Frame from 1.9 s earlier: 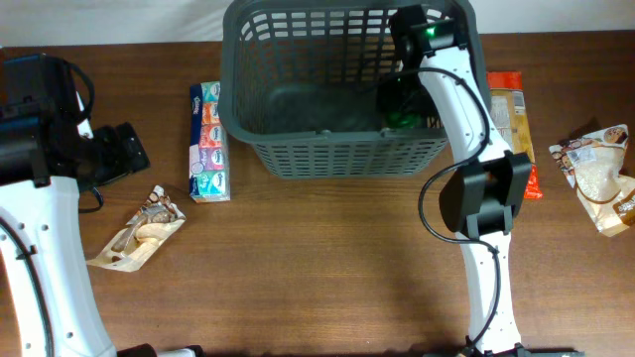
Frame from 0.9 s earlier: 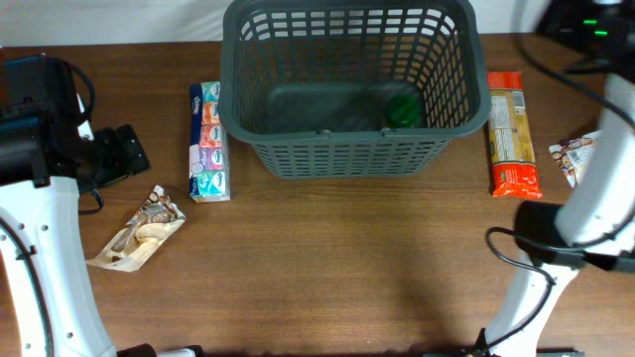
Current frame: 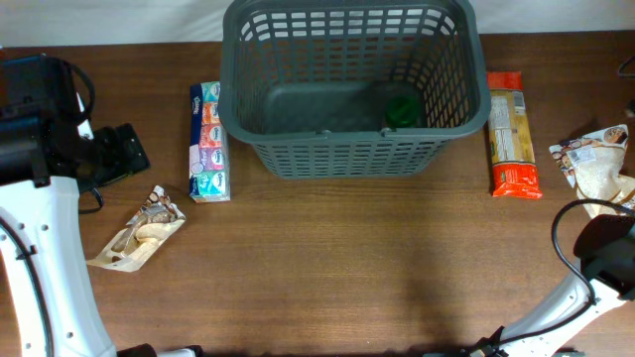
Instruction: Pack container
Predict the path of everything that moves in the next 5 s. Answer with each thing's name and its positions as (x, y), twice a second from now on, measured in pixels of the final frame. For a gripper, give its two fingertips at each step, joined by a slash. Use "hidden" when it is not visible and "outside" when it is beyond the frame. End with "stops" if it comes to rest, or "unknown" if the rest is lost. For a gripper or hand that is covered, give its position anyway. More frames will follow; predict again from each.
orange spaghetti packet: (512, 134) (512, 134) (512, 134) (512, 134) (512, 134) (512, 134) (512, 134) (512, 134) (512, 134) (512, 131) (538, 98)
robot's right gripper: (633, 116)/outside (571, 94)/(621, 110) (524, 104)/(572, 112) (520, 108)/(567, 115) (496, 121)/(540, 126) (492, 130)/(536, 134) (490, 138)/(533, 140) (490, 137)/(533, 139) (487, 145)/(528, 147) (507, 142)/(512, 142) (531, 101)/(534, 101)

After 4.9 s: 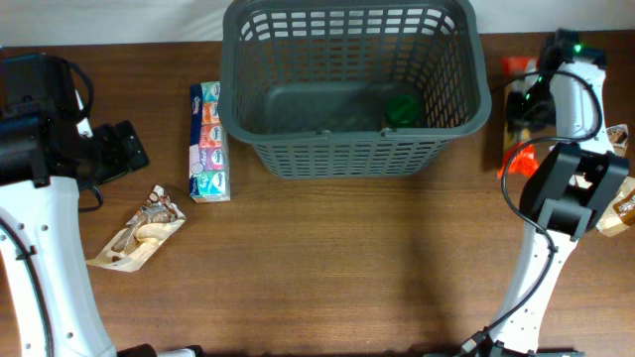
orange spaghetti packet: (520, 117) (610, 22) (483, 13) (398, 20) (381, 46) (370, 66) (359, 86) (357, 88) (345, 120) stops
robot's right gripper: (519, 124)/(521, 125) outside outside (384, 1)/(387, 0) (381, 59)/(384, 58) (372, 70)/(374, 69) (371, 109)/(372, 107) (368, 110)/(373, 105) (353, 117)/(382, 90) (360, 25)/outside (530, 2)/(601, 8)

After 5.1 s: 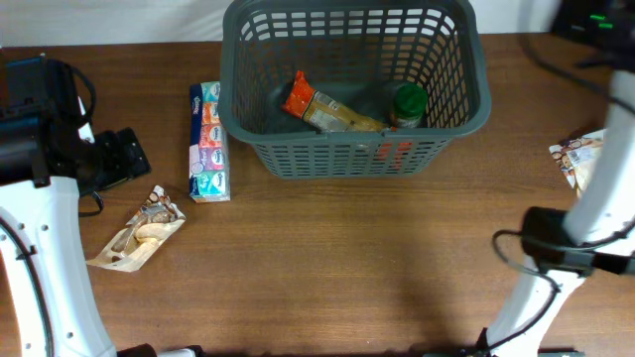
robot's left gripper: (79, 174)/(139, 149) (79, 172)/(138, 146) (78, 170)/(137, 145) (79, 171)/(138, 146) (78, 170)/(137, 145) (69, 170)/(130, 144) (60, 166)/(122, 141) stops
robot's right gripper: (575, 17)/outside outside outside outside outside (632, 164)/outside (602, 172)/outside (582, 178)/(626, 165) (582, 177)/(626, 166) (580, 182)/(622, 173) (580, 182)/(613, 176)

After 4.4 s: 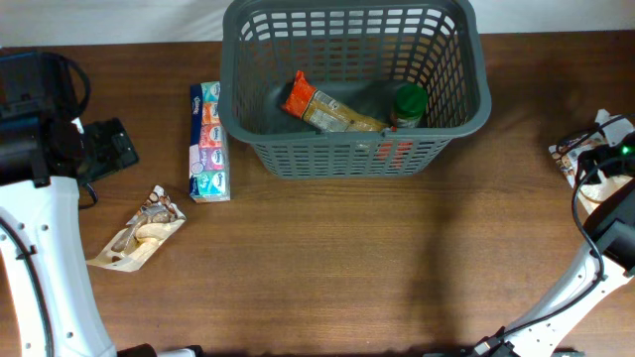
beige and brown pouch: (600, 177) (604, 175) (608, 173) (586, 119) (558, 52) (512, 23) (438, 52) (379, 77) (372, 89) (365, 101) (364, 103)
robot's right gripper: (582, 180)/(625, 171) (576, 183)/(618, 176) (601, 170)/(601, 170) (592, 90)/(592, 90) outside outside (368, 15)/(368, 15) (369, 79)/(370, 79) (361, 95)/(374, 90) (356, 63)/(382, 53) outside

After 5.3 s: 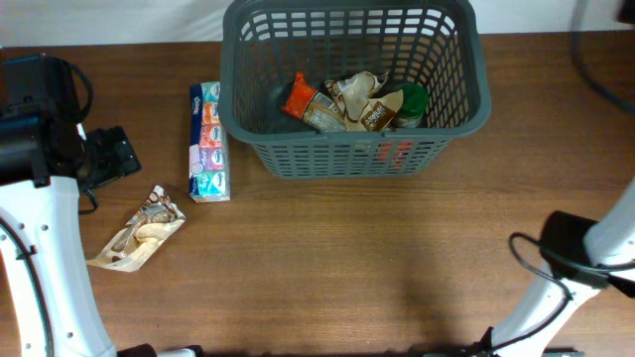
multicolour tissue multipack: (209, 142) (209, 142) (209, 142) (209, 142) (209, 142) (209, 142) (209, 142) (209, 142) (210, 141) (210, 139) (179, 135)
robot's left gripper: (62, 173)/(124, 148) (83, 159)/(141, 133) (104, 138)/(161, 125) (137, 153)/(184, 140) (175, 148)/(218, 139) (182, 154)/(224, 148) (192, 150)/(234, 148) (196, 147)/(238, 146) (203, 165)/(243, 164) (219, 162)/(226, 162) (204, 164)/(210, 163)

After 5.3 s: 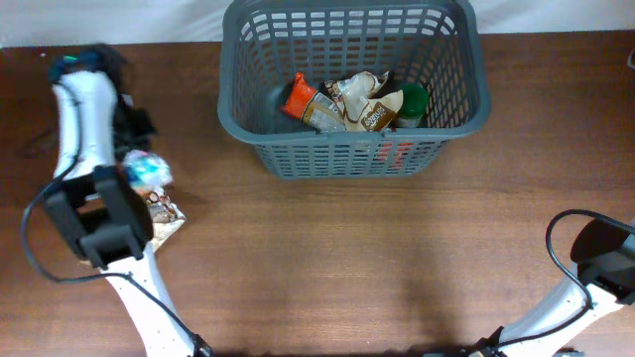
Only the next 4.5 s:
multicolour tissue multipack: (132, 132) (97, 52) (201, 49) (305, 46) (331, 54) (337, 65) (330, 93) stops
robot's left gripper: (140, 153)/(147, 150) (108, 32)/(117, 28) outside (329, 19)/(337, 23) (329, 63)/(336, 68) (329, 88)/(337, 94) (316, 85)/(346, 104) (240, 4)/(299, 21) (156, 28)/(216, 8) (122, 44)/outside

